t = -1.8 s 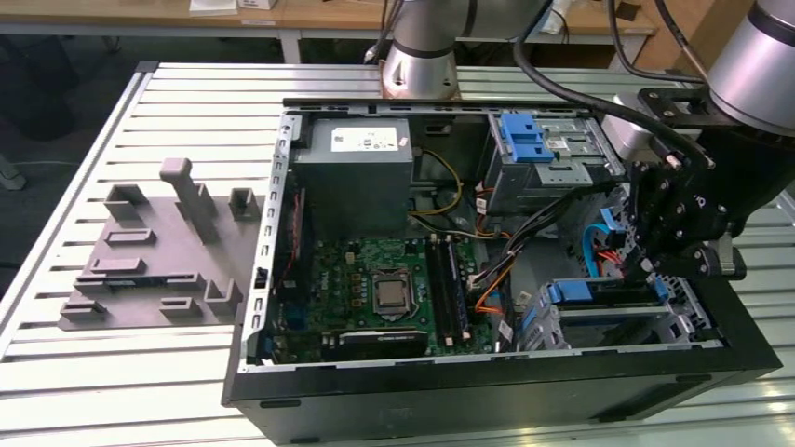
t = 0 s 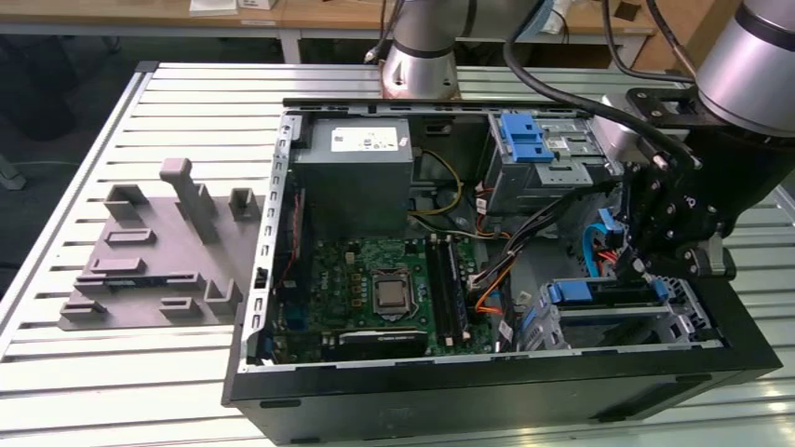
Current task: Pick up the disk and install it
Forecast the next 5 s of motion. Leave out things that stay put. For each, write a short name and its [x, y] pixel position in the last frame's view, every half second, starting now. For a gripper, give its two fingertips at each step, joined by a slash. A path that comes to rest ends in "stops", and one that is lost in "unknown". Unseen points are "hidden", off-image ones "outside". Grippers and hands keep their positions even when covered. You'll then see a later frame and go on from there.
gripper: [626, 274]/[627, 274] [631, 269]/[631, 269] [629, 266]/[629, 266] [620, 266]/[620, 266] [622, 260]/[622, 260] [622, 254]/[622, 254] [620, 248]/[620, 249] [619, 245]/[620, 245] [618, 241]/[621, 248] [619, 238]/[623, 247] [615, 229]/[624, 248]

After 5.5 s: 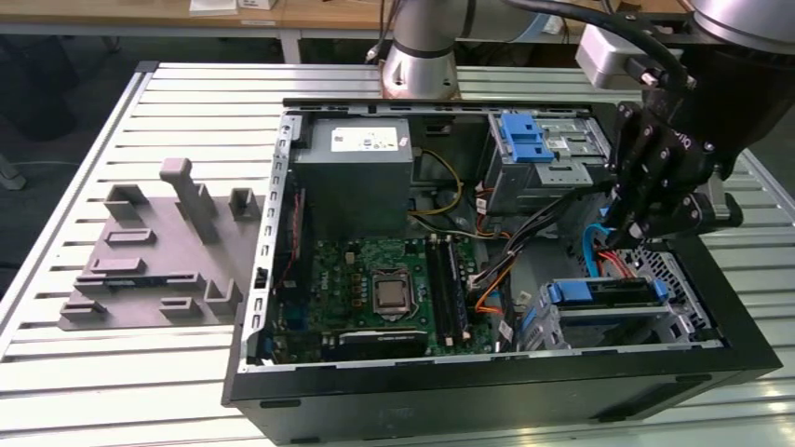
gripper: [614, 226]/[623, 245] [613, 228]/[622, 246] [610, 231]/[619, 250] [609, 233]/[618, 251] [608, 235]/[617, 253] [607, 239]/[616, 257] [607, 242]/[615, 260] [606, 246]/[614, 264] [605, 250]/[613, 269] [605, 253]/[614, 272] [607, 257]/[612, 268]

